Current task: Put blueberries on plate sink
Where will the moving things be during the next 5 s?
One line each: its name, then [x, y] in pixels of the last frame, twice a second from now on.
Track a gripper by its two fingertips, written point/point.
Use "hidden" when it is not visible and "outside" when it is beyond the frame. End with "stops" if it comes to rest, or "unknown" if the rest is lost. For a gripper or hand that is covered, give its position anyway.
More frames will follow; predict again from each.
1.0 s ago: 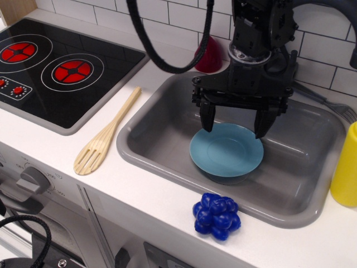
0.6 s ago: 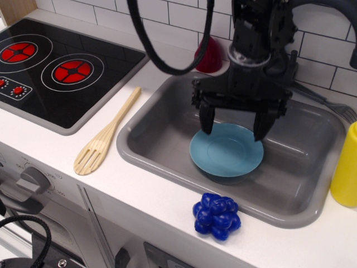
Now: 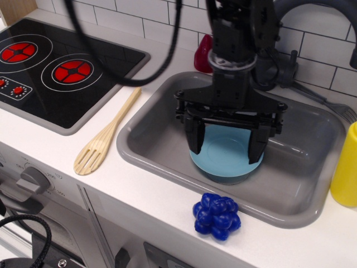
blue toy blueberry cluster: [216, 216] [216, 216] [216, 216] [219, 217] [222, 207] [226, 180] [230, 154] [227, 147] [224, 140] [228, 142] [228, 142]
black robot gripper: [196, 154]/[253, 164] [190, 180]/[250, 199] [191, 204]/[250, 230] [198, 210]/[244, 228] [203, 203]/[242, 215] [207, 176]/[246, 186] [211, 150]/[249, 156] [210, 144]/[245, 148] [210, 138]/[241, 141] [211, 128]/[255, 130] [213, 117]/[262, 117]

